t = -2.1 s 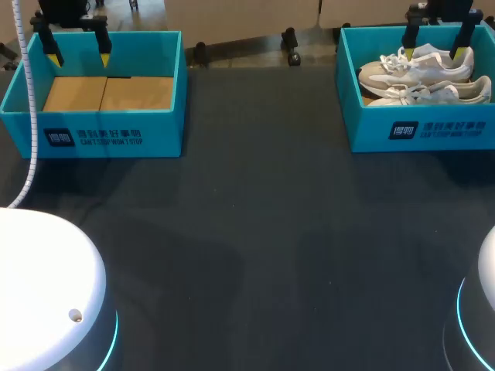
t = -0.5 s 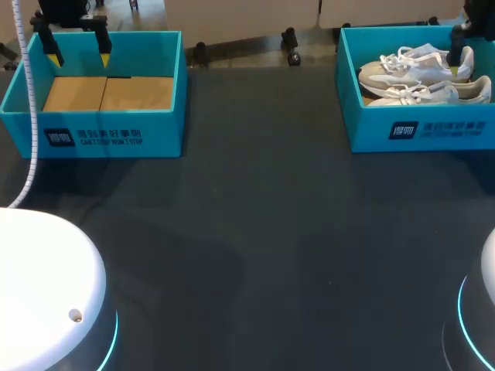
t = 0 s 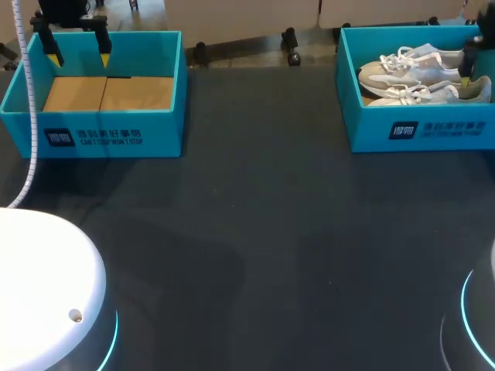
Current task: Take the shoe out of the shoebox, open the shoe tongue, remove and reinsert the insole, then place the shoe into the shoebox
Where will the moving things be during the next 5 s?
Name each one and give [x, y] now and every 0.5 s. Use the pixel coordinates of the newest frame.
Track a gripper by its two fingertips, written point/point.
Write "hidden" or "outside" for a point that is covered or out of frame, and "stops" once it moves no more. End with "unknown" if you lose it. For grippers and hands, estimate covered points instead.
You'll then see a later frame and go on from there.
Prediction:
white sneaker: [426, 103] [426, 103] [426, 103] [426, 103] [427, 100] [429, 87] [431, 63] [433, 48] [407, 54] [363, 68] [318, 94]
robot's right gripper: [466, 86]/outside [470, 88]/outside [470, 91]/outside [468, 98]/[493, 96] [482, 101]/[488, 100] [489, 86]/[493, 86] outside outside [485, 40]/[489, 39] [433, 59]/[438, 58] [391, 87]/[395, 86]

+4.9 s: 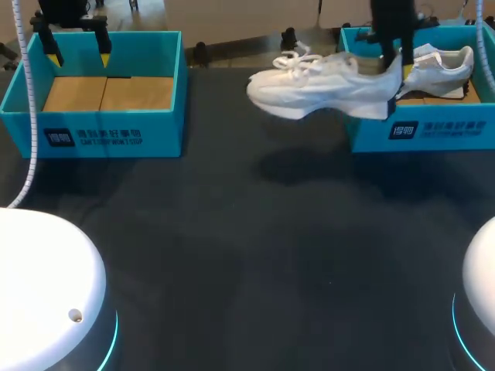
white sneaker: [326, 87] [288, 124] [261, 158] [252, 188] [250, 208] [250, 217] stops
robot's right gripper: [399, 79]/[403, 78] [364, 116]/[368, 116] [339, 150]/[343, 150] [329, 178]/[333, 177] [322, 201]/[326, 201] [320, 211]/[324, 211] [300, 199]/[333, 195] [300, 182]/[338, 163] [304, 186]/[338, 162] [306, 190]/[331, 157] [331, 201]/[338, 161]

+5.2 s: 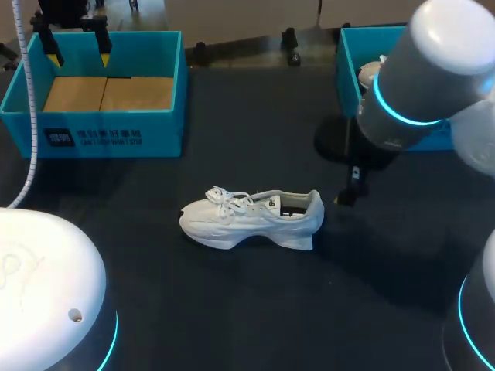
robot's right gripper: [340, 201]/[343, 161] [346, 206]/[348, 166] [363, 224]/[360, 184] [362, 224]/[361, 186] [361, 229]/[360, 192] [359, 229]/[358, 192] [347, 228]/[348, 193] [328, 226]/[330, 193] [317, 233]/[322, 200] [309, 234]/[314, 201] [301, 238]/[307, 206]

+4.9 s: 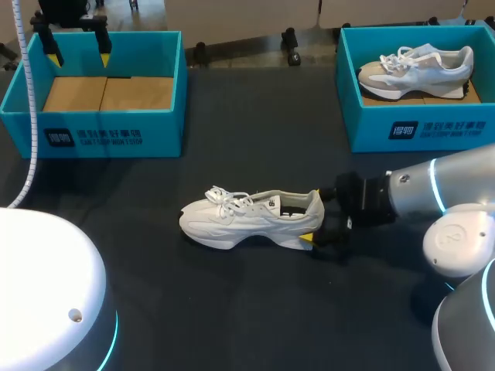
white sneaker: [252, 220] [251, 219] [258, 217] stops
robot's left gripper: [63, 64]/[104, 64] [63, 64]/[104, 64] [63, 64]/[104, 64] [63, 64]/[104, 64] [63, 64]/[104, 64] [63, 64]/[104, 64] [65, 73]/[106, 72] [81, 104]/[124, 101] [114, 126]/[157, 126] [149, 152]/[193, 155] [172, 171]/[216, 175]
robot's right gripper: [303, 237]/[308, 205] [300, 237]/[305, 210] [311, 230]/[313, 204] [312, 226]/[311, 200] stops

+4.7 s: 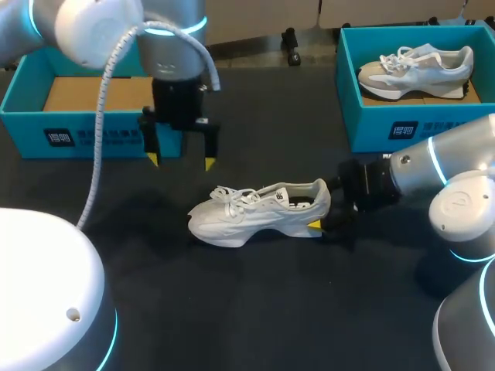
robot's left gripper: [160, 162]/[203, 166] [184, 173]/[228, 176] [217, 183]/[261, 186] [236, 185]/[279, 188] [253, 186]/[294, 189] [252, 187]/[292, 192] [241, 191]/[280, 198] [229, 183]/[270, 189] [227, 190]/[255, 193] [238, 194]/[246, 195] [243, 190]/[250, 191]

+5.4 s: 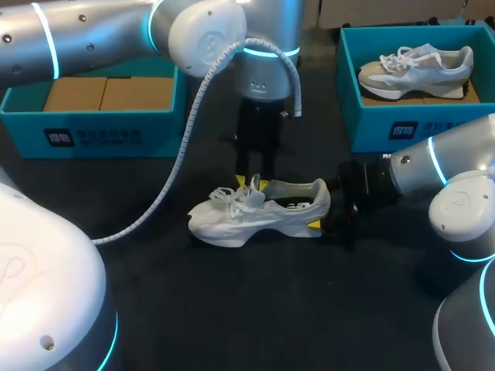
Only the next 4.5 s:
robot's left gripper: [246, 187]/[258, 190] [254, 183]/[264, 185] [248, 178]/[250, 178] [227, 174]/[229, 174] [213, 186]/[214, 186] [204, 201]/[206, 201] [193, 203]/[211, 207] [201, 176]/[233, 192] [223, 158]/[238, 179] [256, 174]/[256, 178]

